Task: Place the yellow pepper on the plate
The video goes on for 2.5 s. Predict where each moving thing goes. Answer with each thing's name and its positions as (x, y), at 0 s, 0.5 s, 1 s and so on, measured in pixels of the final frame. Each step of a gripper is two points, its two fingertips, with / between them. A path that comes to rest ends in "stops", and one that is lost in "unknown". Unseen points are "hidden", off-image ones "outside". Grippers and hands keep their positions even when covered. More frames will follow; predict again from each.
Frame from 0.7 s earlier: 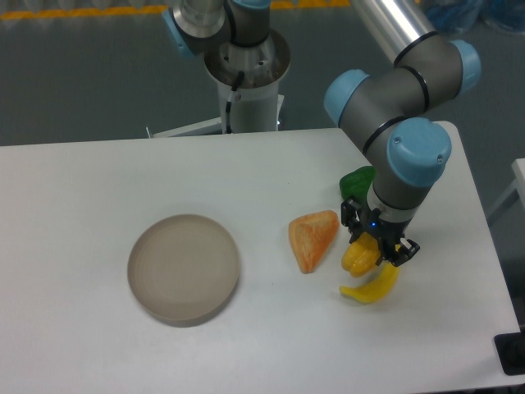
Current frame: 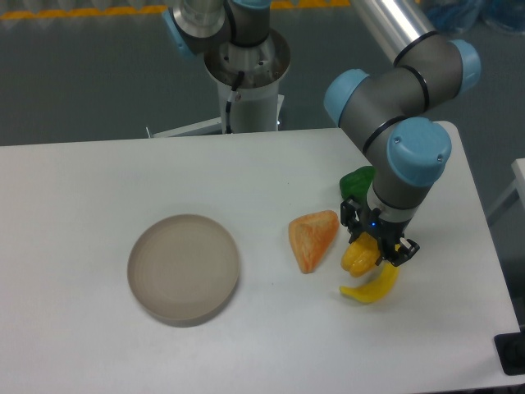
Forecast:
yellow pepper: (362, 254) (334, 254) (295, 255) (241, 255) (188, 255) (191, 249)
gripper: (368, 255)/(360, 248) (361, 256)/(352, 248) (281, 256)/(274, 249) (201, 264)/(192, 252) (193, 268)/(169, 232) (223, 263)/(197, 229)

